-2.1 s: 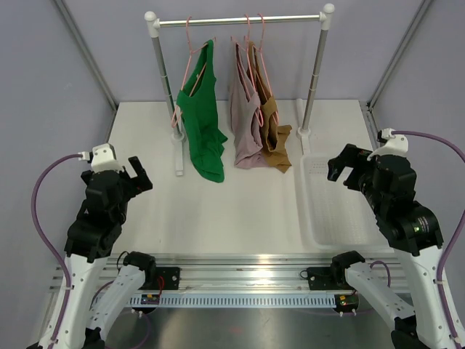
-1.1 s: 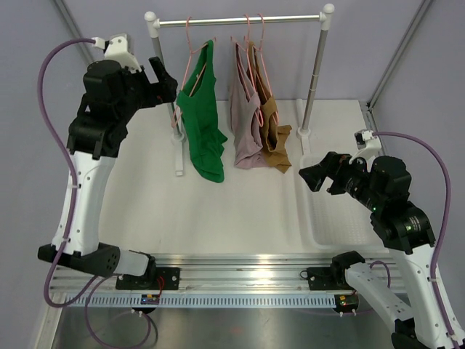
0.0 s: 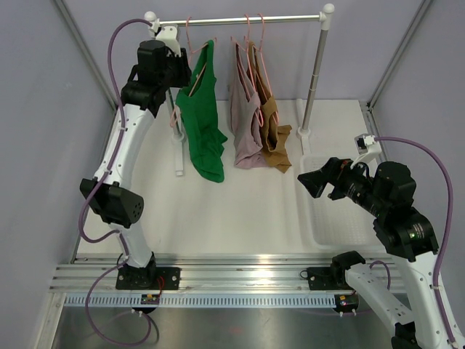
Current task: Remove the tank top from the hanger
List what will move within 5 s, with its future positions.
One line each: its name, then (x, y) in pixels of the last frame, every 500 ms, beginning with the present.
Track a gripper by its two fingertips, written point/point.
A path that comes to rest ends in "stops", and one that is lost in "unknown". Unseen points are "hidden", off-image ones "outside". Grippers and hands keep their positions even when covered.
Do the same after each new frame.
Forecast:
green tank top: (202, 120) (201, 118) (199, 115) (192, 135) (187, 178) (198, 198) (202, 201) (202, 200) (204, 198) (219, 207) (258, 228)
pink wire hanger: (192, 71) (187, 70) (183, 70) (171, 98) (159, 160) (182, 184) (187, 189) (187, 190) (182, 177) (174, 125) (177, 94)
robot's left gripper: (181, 71)/(189, 72) (189, 71)/(189, 71) (184, 67)/(184, 67) (171, 95)/(172, 95) (160, 160)/(160, 160) (184, 188)/(185, 188) (190, 190)/(190, 190) (187, 192)/(187, 192) (181, 191)/(182, 191) (173, 143)/(173, 143) (180, 107)/(180, 107)
robot's right gripper: (299, 175)/(321, 173) (300, 175)/(321, 173) (300, 175)/(321, 173) (291, 171)/(310, 167) (265, 158)/(275, 154) (224, 167)/(234, 160) (217, 158)/(225, 154) (232, 148)/(232, 148) (240, 150)/(240, 150) (247, 170)/(247, 170) (268, 202)/(268, 202)

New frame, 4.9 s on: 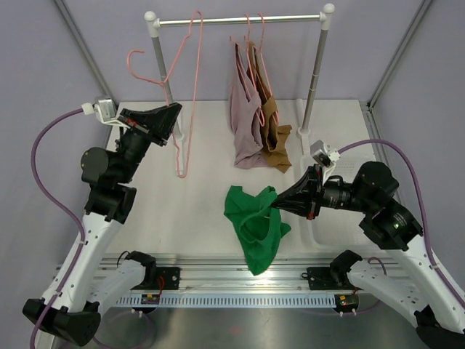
green tank top: (256, 225) (262, 234) (262, 235) (262, 235) (262, 235) (261, 235) (260, 225) (281, 176) (321, 183) (333, 195) (333, 198)
pink wire hanger: (175, 89) (181, 105) (188, 79) (190, 65) (190, 70) stops
robot's left gripper: (178, 103)/(179, 103) (184, 107)/(185, 107) (192, 74)/(192, 74) (191, 63)/(192, 63) (172, 79)/(196, 71) (141, 129)/(167, 120) (134, 165)/(163, 161) (138, 173)/(166, 169) (139, 171)/(167, 169) (146, 161)/(173, 157) (190, 111)/(216, 108)
robot's right gripper: (270, 200)/(270, 200) (252, 211)/(267, 201) (257, 204)/(274, 195) (256, 211)/(273, 202) (246, 225)/(267, 214) (249, 242)/(267, 231) (253, 219)/(253, 218) (292, 163)/(292, 163) (339, 169)/(342, 170) (325, 163)/(354, 169) (309, 161)/(335, 166)

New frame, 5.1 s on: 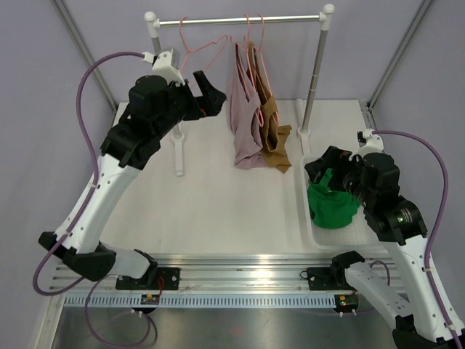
mauve tank top: (246, 115) (246, 115) (246, 115) (243, 113) (236, 117) (221, 143) (203, 179) (188, 208) (194, 207) stops
pink wire hanger: (248, 71) (248, 71) (246, 71) (236, 68) (223, 75) (199, 113) (183, 153) (182, 177) (189, 177) (194, 176) (195, 176)
robot's left gripper: (197, 99)/(224, 95) (231, 74)/(256, 71) (239, 77)/(252, 77) (239, 73)/(239, 73) (223, 64)/(223, 64) (204, 117)/(204, 117) (161, 159)/(161, 159) (183, 180)/(183, 180) (192, 178)/(192, 178) (196, 178)/(196, 179) (197, 178)/(197, 179)
robot's right gripper: (307, 165)/(332, 170) (298, 179)/(320, 181) (298, 181)/(319, 182) (295, 181)/(316, 183) (294, 179)/(315, 180) (290, 163)/(310, 159) (233, 160)/(248, 156) (213, 154)/(227, 149) (214, 157)/(229, 152) (213, 156)/(227, 152) (219, 150)/(226, 148)

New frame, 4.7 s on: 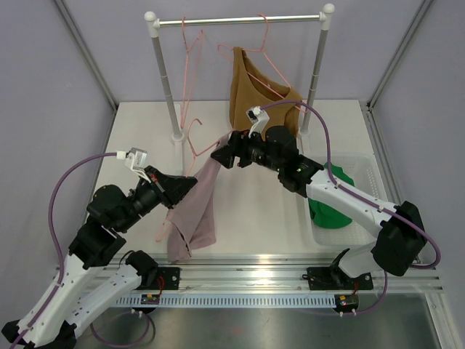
mauve tank top: (195, 206) (196, 204) (208, 198) (217, 203) (266, 223) (278, 233) (276, 236) (276, 236) (276, 236) (276, 236) (270, 233)
pink wire hanger: (195, 176) (195, 176) (198, 175) (212, 138) (207, 103) (212, 92) (207, 77) (208, 68) (211, 69) stops
robot's left gripper: (196, 178)/(197, 178) (197, 179)/(197, 179) (198, 181)/(199, 181) (208, 155)/(208, 155) (207, 104)/(208, 104) (219, 104)/(219, 104) (213, 77)/(213, 77) (212, 64)/(213, 63) (202, 77)/(222, 68) (170, 83)/(195, 73) (143, 142)/(170, 138)
robot's right gripper: (213, 154)/(228, 149) (224, 147)/(224, 147) (256, 136)/(256, 136) (251, 157)/(251, 157) (286, 189)/(286, 189) (254, 205)/(274, 199) (265, 192)/(287, 186) (264, 194)/(286, 188) (262, 207)/(285, 201) (256, 231)/(280, 221) (264, 230)/(265, 229)

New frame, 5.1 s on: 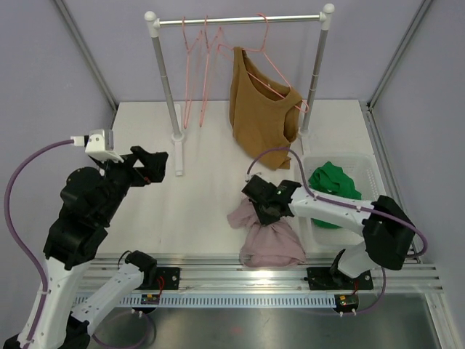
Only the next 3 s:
mauve tank top: (268, 233) (303, 166) (333, 199) stops
robot's left gripper: (138, 154)/(166, 152) (133, 176)/(162, 173) (131, 176)/(161, 173) (124, 177)/(153, 172) (102, 177)/(134, 167) (92, 195)/(126, 186) (100, 195)/(132, 186)
robot's right gripper: (265, 221)/(266, 221) (315, 152)/(316, 152) (342, 186)/(343, 186) (323, 186)/(348, 192) (341, 154)/(372, 161) (345, 181)/(377, 186) (337, 183)/(368, 186)

